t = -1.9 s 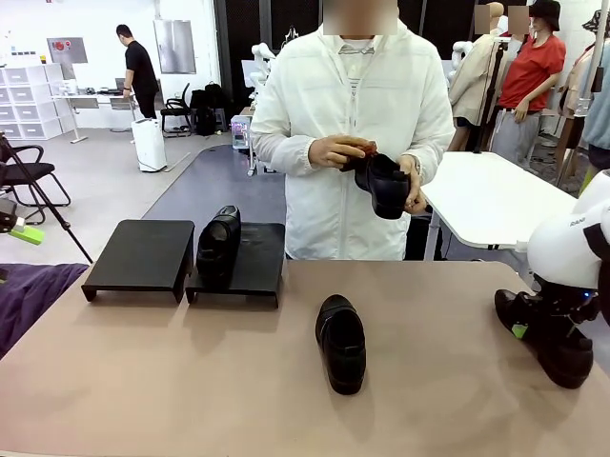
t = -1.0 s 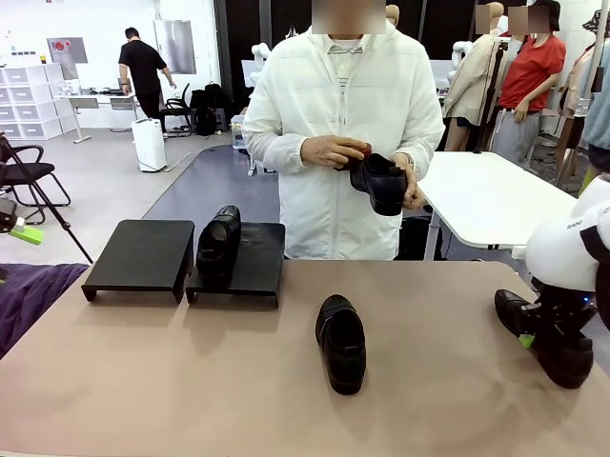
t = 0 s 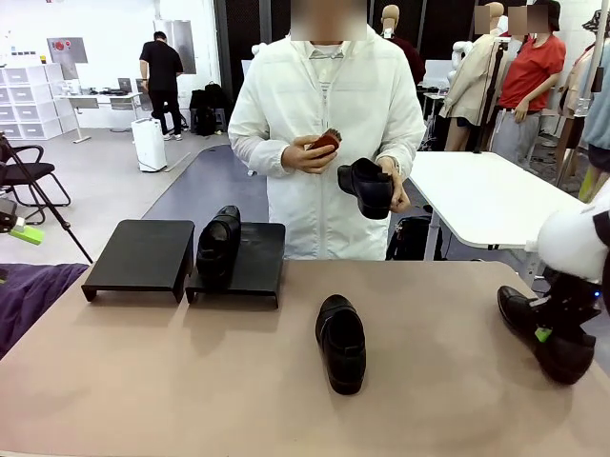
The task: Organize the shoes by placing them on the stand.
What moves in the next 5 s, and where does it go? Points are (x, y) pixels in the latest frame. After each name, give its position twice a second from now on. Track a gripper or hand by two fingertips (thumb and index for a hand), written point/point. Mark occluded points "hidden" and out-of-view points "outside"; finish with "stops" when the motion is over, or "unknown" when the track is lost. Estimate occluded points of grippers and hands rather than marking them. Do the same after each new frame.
black leather shoe: (548, 334) (568, 291) (589, 248) hidden hidden hidden (569, 229) (409, 262) (349, 299) (289, 335) (290, 355)
black leather shoe: (368, 188) (380, 206) (391, 224) (400, 270) (407, 323) (410, 344) stops
reddish-brown shoe brush: (323, 144) (333, 146) (343, 148) (344, 153) (342, 158) (335, 171) (319, 198) (289, 252) hidden hidden hidden
hand on the left: (319, 138)/(335, 148) (330, 139)/(345, 150) (341, 141)/(354, 153) (341, 145)/(354, 158) (339, 151)/(351, 165) (333, 163)/(344, 178) (321, 192)/(329, 205) (298, 250)/(295, 261) outside outside outside
hand on the right: (387, 173)/(393, 208) (399, 194)/(404, 228) (410, 215)/(416, 249) (419, 265)/(427, 296) (427, 322)/(439, 350) (415, 300)/(418, 317) (396, 241)/(385, 246) outside outside outside outside
robot's right gripper: (542, 339)/(540, 339) (580, 260)/(578, 259) (605, 242)/(602, 241) (563, 250)/(561, 250) outside outside outside (358, 273)/(356, 273) (270, 334)/(268, 334) (268, 338)/(266, 338) (275, 377)/(273, 377)

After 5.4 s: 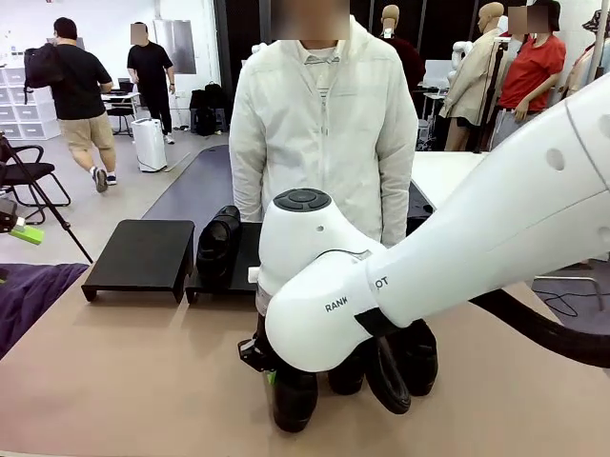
black leather shoe: (291, 371) (281, 373) stops
robot's left gripper: (39, 241)/(7, 274) (39, 241)/(7, 274) (39, 241)/(7, 274) (39, 241)/(7, 274) (39, 241)/(7, 274) (39, 241)/(7, 274) (39, 241)/(7, 274) (39, 241)/(7, 274) (92, 243)/(40, 272) (242, 350)/(178, 372) (242, 350)/(178, 371)
robot's right gripper: (275, 380)/(273, 381) (265, 377)/(254, 378) (282, 347)/(248, 341) (440, 324)/(399, 290) (585, 327)/(543, 280) stops

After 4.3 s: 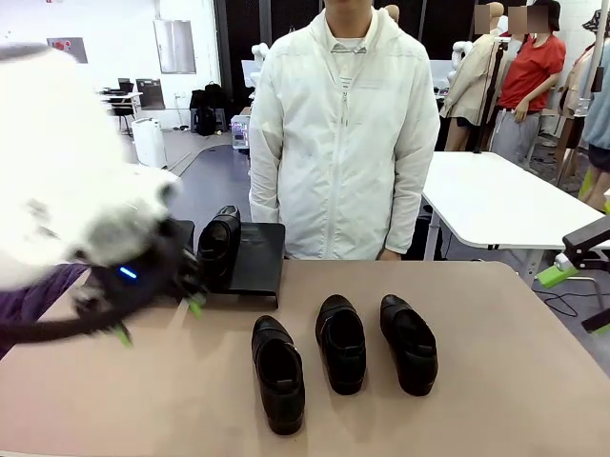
black leather shoe: (278, 374) (278, 374) (278, 374) (278, 374) (278, 374) (278, 374) (278, 374) (278, 374) (279, 349) (259, 299) (250, 263)
robot's left gripper: (196, 316)/(132, 339) (247, 349)/(184, 370) (259, 360)/(199, 369) (291, 363)/(239, 369) (286, 377)/(235, 381) (286, 372)/(237, 378) (275, 371)/(245, 376) (262, 376)/(257, 377) (262, 365)/(260, 366) (240, 289)/(237, 289) (216, 282)/(214, 282)

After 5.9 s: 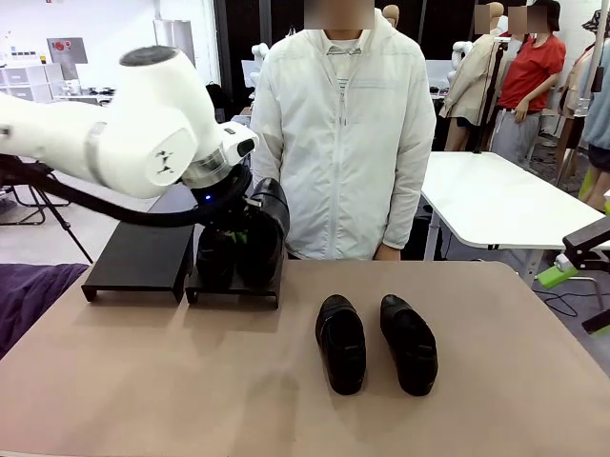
black leather shoe: (263, 233) (267, 229) (263, 237) (264, 240) (261, 248) stops
robot's left gripper: (244, 241)/(242, 241) (251, 237)/(249, 237) (243, 243)/(242, 243) (248, 246)/(247, 246) (254, 240)/(238, 241) (260, 230)/(227, 233) (259, 228)/(218, 233) (134, 272)/(108, 286) (100, 262)/(82, 293) (106, 265)/(86, 292) (104, 266)/(84, 293)

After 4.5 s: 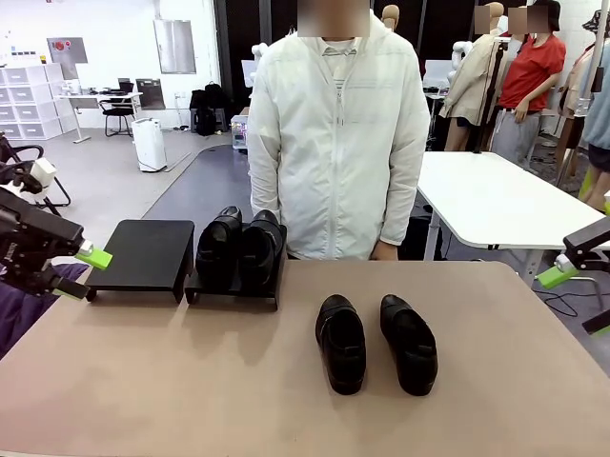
black leather shoe: (341, 344) (341, 344) (341, 344) (341, 344) (341, 344) (341, 344) (341, 344) (341, 344) (342, 344) (342, 345) (349, 320)
robot's right gripper: (585, 331)/(542, 285) (585, 331)/(542, 285) (554, 337)/(506, 299) (404, 370)/(353, 358) (399, 366)/(349, 356) (397, 351)/(350, 346) (391, 345)/(346, 340) (386, 351)/(343, 347) (376, 354)/(352, 351) (364, 353)/(362, 353) (365, 344)/(363, 343)

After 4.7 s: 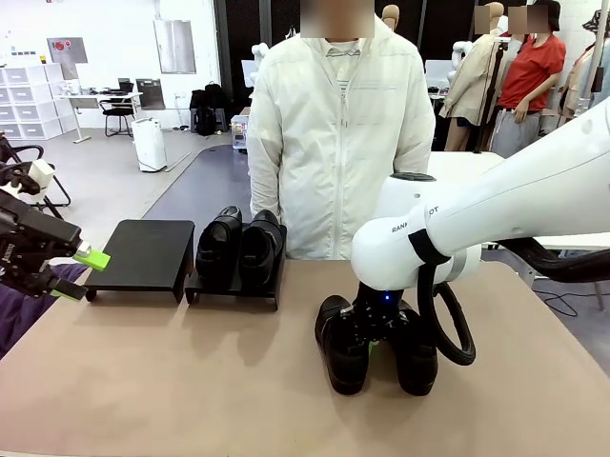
black leather shoe: (342, 345) (354, 304) (364, 269) (366, 281) (315, 308) (269, 354) (262, 370) (264, 377) stops
robot's right gripper: (364, 353)/(362, 353) (371, 323)/(369, 323) (389, 287)/(387, 287) (390, 298)/(387, 298) (340, 325)/(338, 325) (281, 373)/(279, 373) (281, 391)/(278, 390) (285, 379)/(260, 372) (361, 300)/(312, 286) (513, 291)/(465, 257) (605, 323)/(552, 276)

